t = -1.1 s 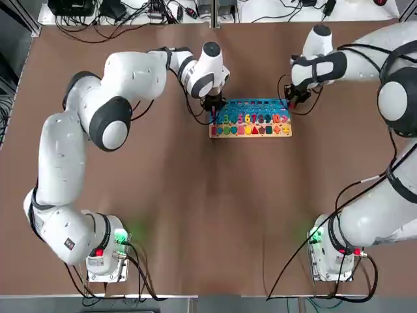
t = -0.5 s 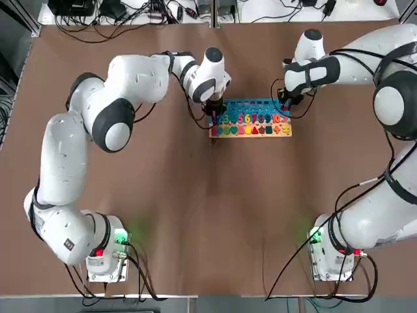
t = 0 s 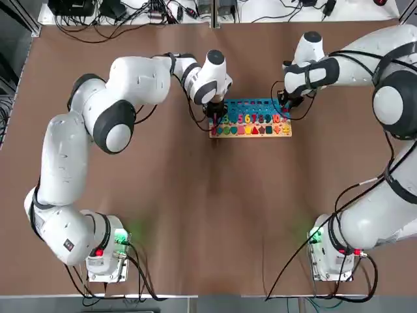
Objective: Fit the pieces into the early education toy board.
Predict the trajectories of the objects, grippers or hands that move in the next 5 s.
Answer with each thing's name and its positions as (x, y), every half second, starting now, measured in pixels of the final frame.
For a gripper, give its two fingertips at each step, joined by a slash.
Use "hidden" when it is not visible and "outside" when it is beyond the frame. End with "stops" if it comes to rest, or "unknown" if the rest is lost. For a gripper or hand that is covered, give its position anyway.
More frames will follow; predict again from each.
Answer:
left gripper: (212, 119)/(218, 118) (212, 119)/(218, 118) (212, 119)/(218, 118) (212, 119)/(218, 118) (212, 119)/(218, 118) (211, 119)/(217, 118) (211, 119)/(217, 118) (210, 118)/(218, 117) (207, 114)/(218, 113) (197, 94)/(212, 94) (188, 75)/(206, 74)
right gripper: (282, 108)/(288, 110) (281, 109)/(287, 111) (280, 109)/(286, 111) (281, 108)/(287, 110) (282, 107)/(288, 109) (281, 107)/(287, 109) (280, 108)/(287, 109) (279, 108)/(287, 110) (280, 104)/(291, 106) (292, 80)/(308, 83) (305, 56)/(325, 60)

